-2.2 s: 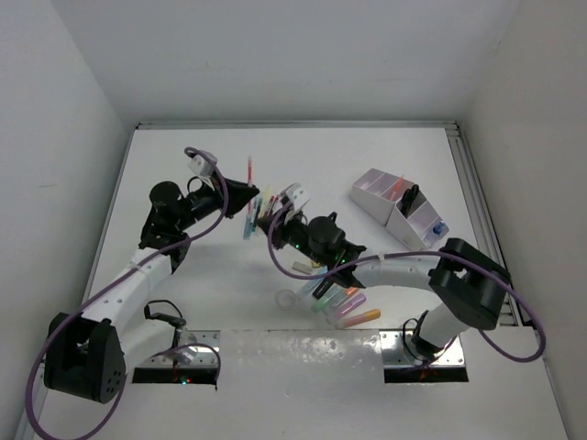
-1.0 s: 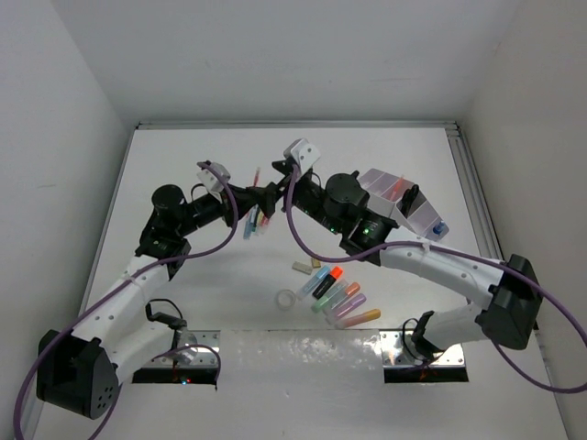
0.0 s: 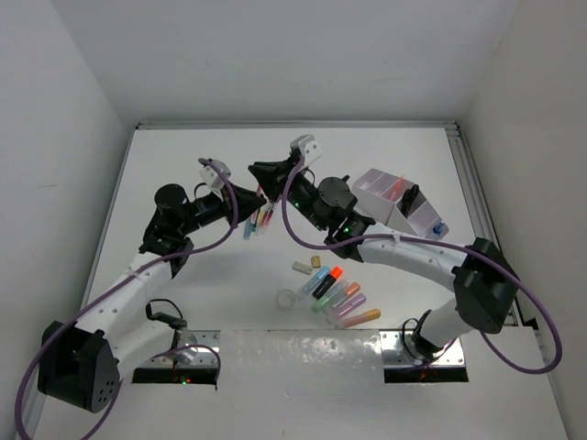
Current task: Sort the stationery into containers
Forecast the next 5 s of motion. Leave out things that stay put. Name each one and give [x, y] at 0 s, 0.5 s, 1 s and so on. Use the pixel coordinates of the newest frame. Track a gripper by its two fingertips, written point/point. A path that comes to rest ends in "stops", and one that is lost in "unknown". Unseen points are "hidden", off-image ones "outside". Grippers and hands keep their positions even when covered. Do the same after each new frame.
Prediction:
orange pen: [257, 196] [260, 208] [260, 207] [261, 200] [296, 190] [377, 170] hidden hidden hidden hidden hidden
robot's left gripper: [263, 195]/[265, 197] [266, 204]/[267, 206] [265, 208]/[266, 210] [263, 206]/[264, 208] [251, 186]/[269, 210] [243, 183]/[265, 205] [239, 182]/[263, 202] stops
robot's right gripper: [252, 166]/[253, 165] [253, 175]/[254, 174] [251, 179]/[253, 178] [248, 189]/[249, 188] [278, 178]/[281, 177] [390, 147]/[392, 148] [399, 157]/[401, 157] [408, 146]/[411, 146] [405, 161]/[407, 162] [406, 175]/[409, 176] [403, 173]/[414, 177]

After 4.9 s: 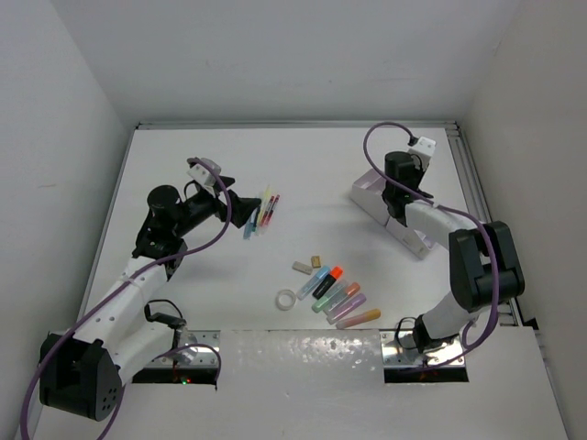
blue pen: [249, 222] [249, 222] [249, 222] [249, 222] [249, 222] [249, 222] [247, 221] [244, 214] [244, 186] [267, 185] [284, 188]
clear pen cap: hidden [251, 208] [251, 208] [251, 208] [251, 208] hidden hidden hidden [246, 174] hidden hidden
robot's left gripper: [235, 180]/[260, 199] [235, 180]/[259, 199] [239, 206]/[246, 208] [239, 211]/[245, 212] [225, 210]/[233, 212] [239, 223]/[247, 225] [244, 224]/[249, 226] [244, 217]/[245, 218] [248, 166]/[250, 167] [285, 182]/[286, 184] [291, 181]/[292, 182]
robot's right gripper: [405, 174]/[413, 177] [402, 163]/[421, 170] [377, 147]/[390, 147] [351, 180]/[364, 177] [279, 168]/[293, 166] [300, 202]/[314, 200] [317, 205]/[332, 204] [325, 201]/[340, 201] [318, 183]/[334, 182] [293, 159]/[313, 162] [290, 168]/[296, 169]

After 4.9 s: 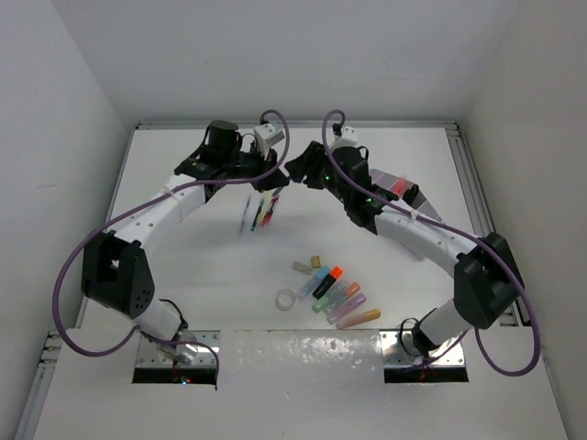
blue pen: [283, 185] [289, 211] [295, 235] [305, 239] hidden [312, 238] [309, 236] [295, 228] [277, 219] [263, 216] [260, 216]
robot's left gripper: [289, 181]/[290, 182] [283, 173]/[300, 191] [244, 193]/[268, 206] [282, 221]/[296, 238] [298, 232]/[313, 249] [311, 230]/[322, 242] [313, 235]/[314, 236] [299, 204]/[300, 206] [284, 214]/[285, 216] [264, 217]/[266, 218] [261, 215]/[262, 216]
robot's right gripper: [288, 163]/[303, 166] [305, 162]/[308, 163] [389, 149]/[392, 150] [371, 167]/[374, 168] [380, 182]/[383, 182] [387, 195]/[391, 196] [385, 196]/[388, 196] [361, 204]/[363, 201] [354, 218]/[356, 215] [345, 240]/[348, 239] [346, 244]/[349, 242]

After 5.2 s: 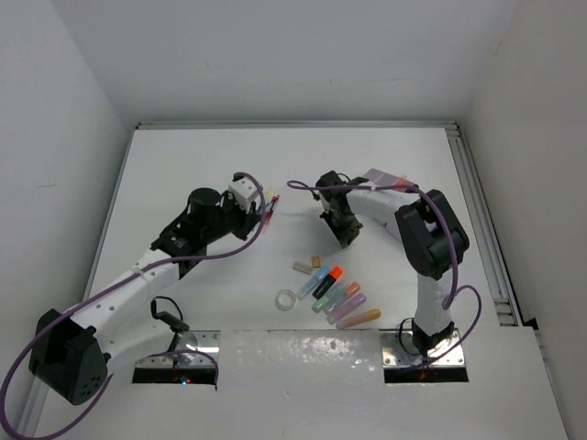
blue pen: [260, 215] [260, 215] [260, 214] [260, 214] [261, 215] [265, 217] [272, 214] [273, 209] stops
clear pen cap: hidden [345, 242] [344, 240] [344, 239] [344, 239] hidden [291, 169] [285, 170] [285, 173] [283, 170] [280, 173]
robot's left gripper: [260, 214]/[262, 215] [260, 210]/[262, 212] [260, 211]/[262, 212] [260, 210]/[262, 212] [259, 209]/[261, 210] [263, 211]/[265, 212] [275, 209]/[277, 210] [276, 202]/[278, 203] [273, 199]/[275, 200] stops
robot's right gripper: [345, 245]/[348, 243] [343, 247]/[349, 243] [336, 234]/[346, 229] [343, 235]/[350, 232] [344, 241]/[348, 240] [340, 222]/[343, 221] [293, 167]/[295, 167] [284, 172]/[286, 172] [284, 176]/[286, 175] [282, 172]/[284, 172] [278, 174]/[280, 174]

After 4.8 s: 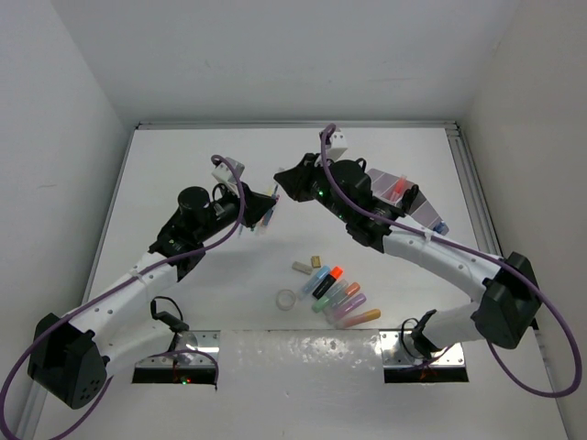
blue pen: [271, 205] [271, 205] [271, 206] [271, 206] [271, 206] [272, 204] [275, 205] [276, 208] [277, 210] [273, 196] [274, 187]
clear pen cap: [280, 172] [281, 174] [280, 175] [279, 176] [278, 180] [277, 182] [278, 184] [278, 188] [278, 191] [274, 178] [272, 170]
robot's left gripper: [273, 199]/[274, 200] [273, 199]/[274, 200] [272, 202]/[274, 202] [272, 202]/[274, 203] [272, 200]/[274, 201] [273, 197]/[274, 198] [275, 197]/[276, 198] [277, 202]/[278, 203] [277, 205]/[278, 206] [273, 188]/[274, 189] [273, 181]/[274, 182]
robot's right gripper: [278, 174]/[280, 173] [279, 176]/[281, 176] [276, 178]/[278, 178] [280, 178]/[282, 178] [276, 182]/[278, 182] [275, 186]/[277, 185] [275, 188]/[277, 187] [276, 196]/[278, 195] [273, 199]/[277, 196] [272, 205]/[283, 196] [273, 211]/[282, 202]

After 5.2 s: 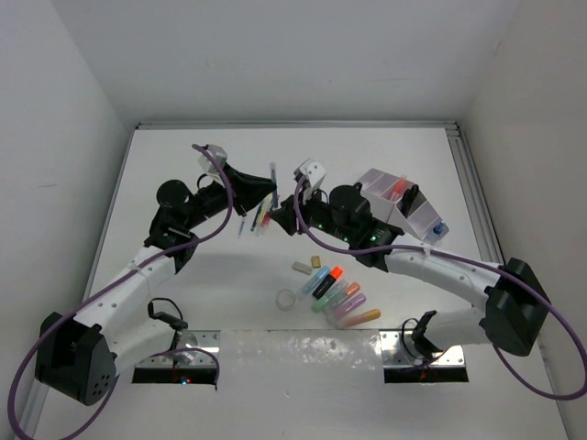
blue pen: [274, 186] [274, 184] [273, 180] [271, 179] [269, 190] [273, 197] [275, 200] [275, 210] [273, 218] [273, 212] [299, 195]
clear pen cap: [272, 169] [272, 166] [271, 163] [270, 161] [270, 170] hidden [277, 183] hidden hidden [275, 190] [301, 179]
robot's left gripper: [274, 182]/[275, 184] [275, 184]/[276, 185] [275, 184]/[278, 187] [275, 184]/[276, 186] [273, 198]/[274, 199] [274, 200]/[276, 202] [276, 201]/[278, 203] [276, 213]/[278, 214] [273, 220]/[275, 221] [273, 212]/[274, 213] [271, 199]/[283, 213]
robot's right gripper: [270, 212]/[280, 202] [272, 199]/[273, 198] [268, 194]/[270, 192] [262, 208]/[277, 193] [290, 184]/[311, 165] [272, 175]/[283, 168] [273, 176]/[275, 175] [279, 192]/[280, 191] [274, 200]/[275, 199] [266, 204]/[273, 199] [278, 197]/[280, 196]

